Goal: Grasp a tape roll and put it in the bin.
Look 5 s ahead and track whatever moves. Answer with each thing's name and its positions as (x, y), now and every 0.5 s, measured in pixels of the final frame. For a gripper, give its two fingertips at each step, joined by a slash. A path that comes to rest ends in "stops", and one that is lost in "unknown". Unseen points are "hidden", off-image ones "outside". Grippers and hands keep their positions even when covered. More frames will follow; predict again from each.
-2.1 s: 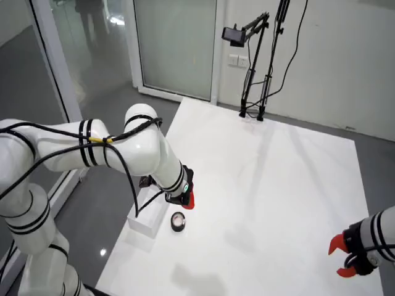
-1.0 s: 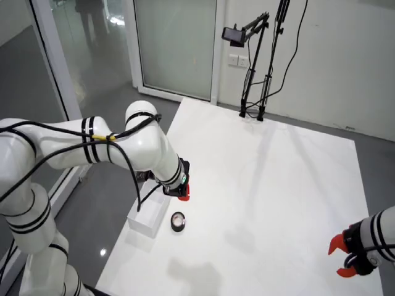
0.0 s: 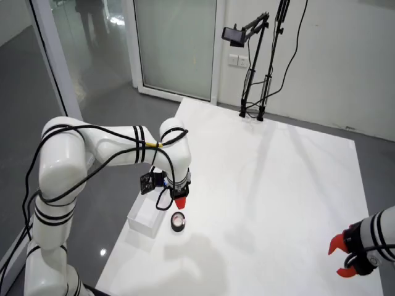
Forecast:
black tape roll: (178, 221) (178, 221) (178, 221) (178, 221) (178, 221) (178, 219) (181, 218) (178, 209) (171, 196) (160, 191) (152, 194)
gripper: (174, 180)/(176, 202) (172, 185)/(174, 207) (171, 189)/(173, 210) (173, 190)/(175, 211) (174, 194)/(176, 214) (175, 202)/(176, 212) (178, 209)/(178, 210) (180, 198)/(180, 199) (170, 183)/(170, 184) (156, 177)/(156, 177) (149, 181)/(149, 181)

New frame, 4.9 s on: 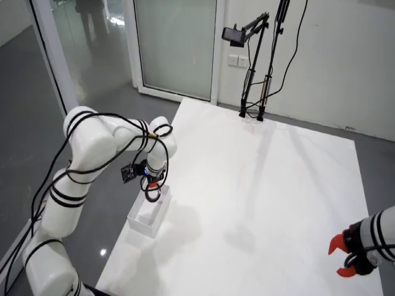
black tape roll: (152, 193) (150, 197) (149, 199) (148, 201) stops
gripper: (149, 180)/(149, 180) (147, 184)/(147, 184) (146, 186)/(146, 186) (146, 184)/(147, 191) (147, 186)/(147, 189) (153, 183)/(153, 183) (163, 171)/(163, 171) (170, 175)/(170, 175) (176, 187)/(176, 188) (180, 200)/(180, 200) (179, 209)/(179, 209)

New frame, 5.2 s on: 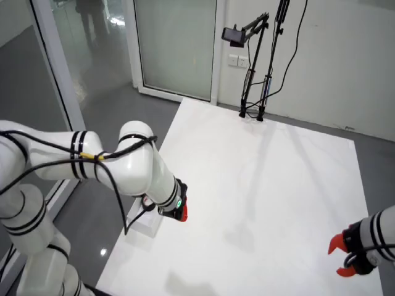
gripper: (178, 210)/(178, 210) (176, 209)/(176, 209) (175, 202)/(175, 202) (173, 197)/(173, 197) stops

